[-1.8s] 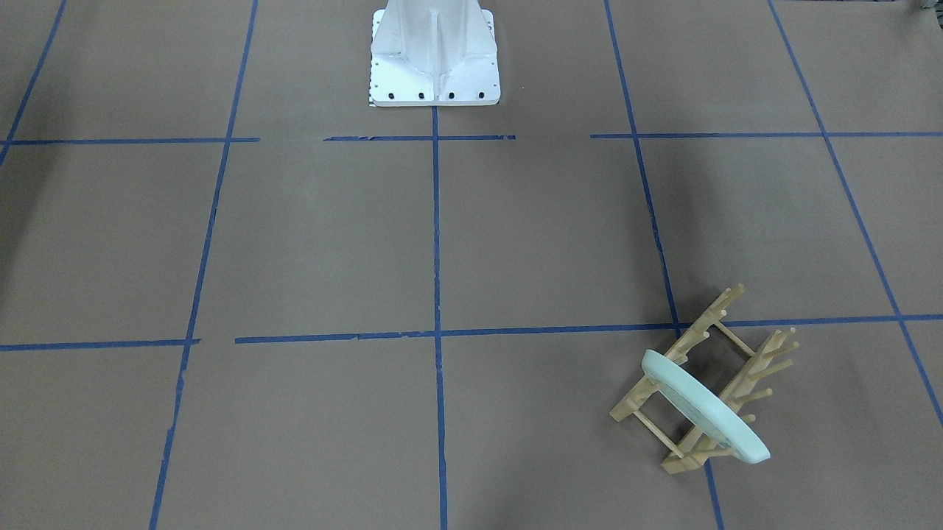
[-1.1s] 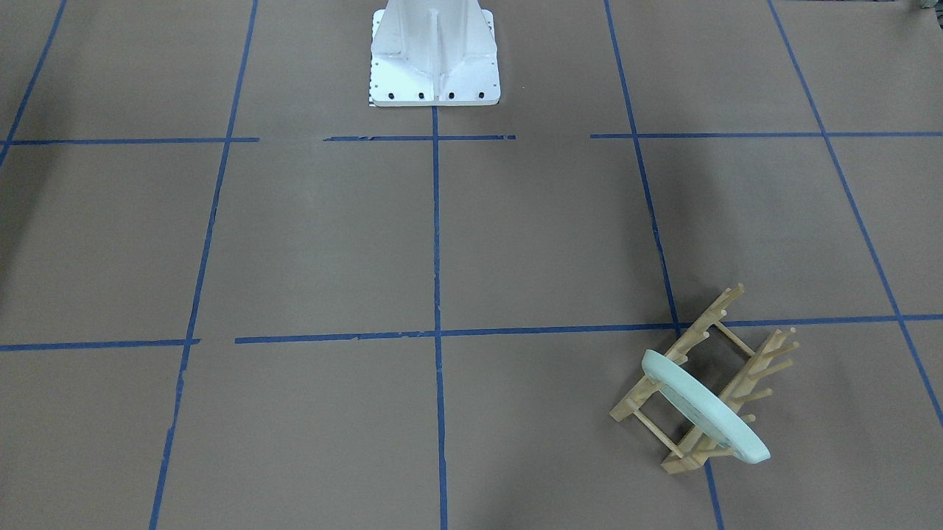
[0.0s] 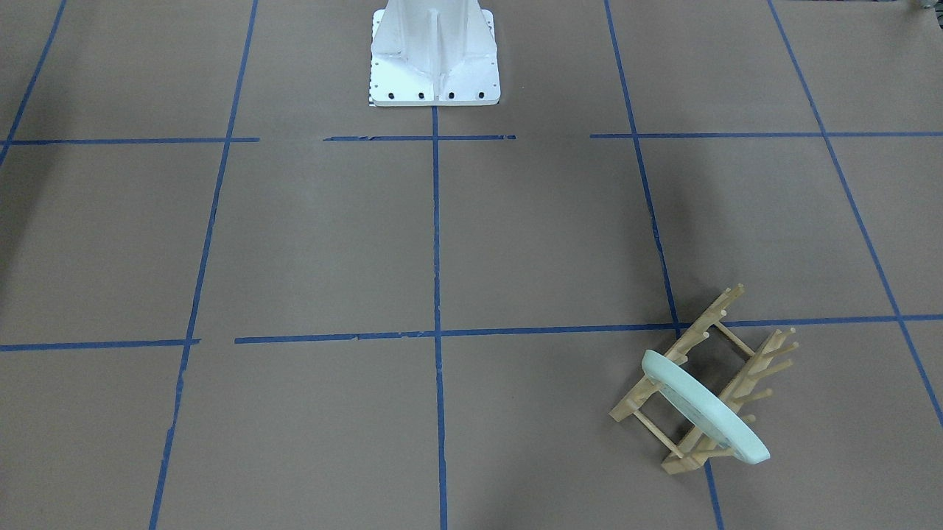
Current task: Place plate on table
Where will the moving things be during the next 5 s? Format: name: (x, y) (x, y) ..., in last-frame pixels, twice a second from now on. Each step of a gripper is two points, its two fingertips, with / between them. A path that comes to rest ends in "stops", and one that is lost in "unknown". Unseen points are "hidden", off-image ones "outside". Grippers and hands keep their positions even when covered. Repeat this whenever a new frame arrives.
pale green plate: (704, 406) (704, 406) (704, 406) (704, 406) (704, 406) (708, 390) (715, 365) (637, 303) (566, 244) (555, 222) (543, 201)
robot's left gripper: outside (856, 315)/(841, 325) (780, 378)/(775, 390) (749, 396)/(744, 408) (720, 410)/(712, 422) (709, 414)/(708, 414) (723, 347)/(723, 347) (595, 278)/(594, 278) (522, 245)/(521, 246) (514, 235)/(513, 236) (500, 219)/(498, 220)

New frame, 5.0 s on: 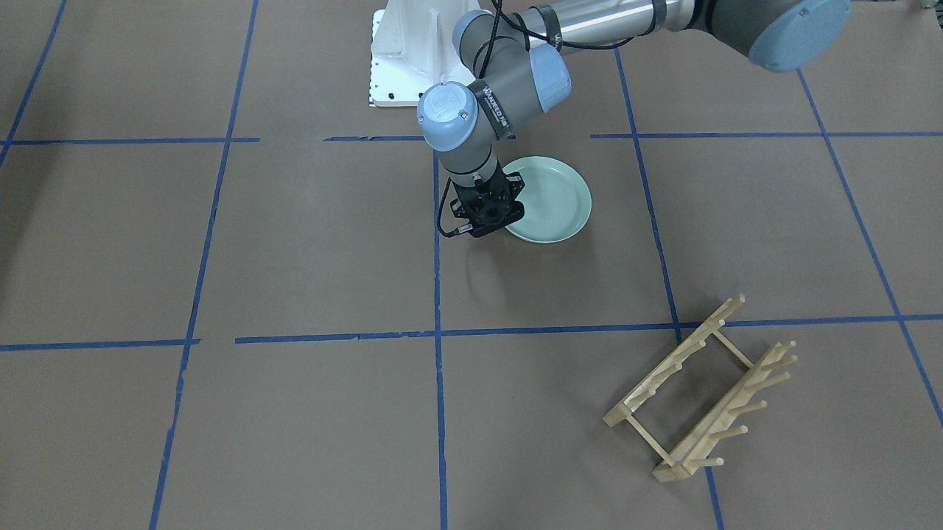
robot's left gripper: (498, 218)/(496, 218) (506, 222)/(479, 232) (609, 255)/(550, 271) (871, 265)/(796, 265) outside outside stops

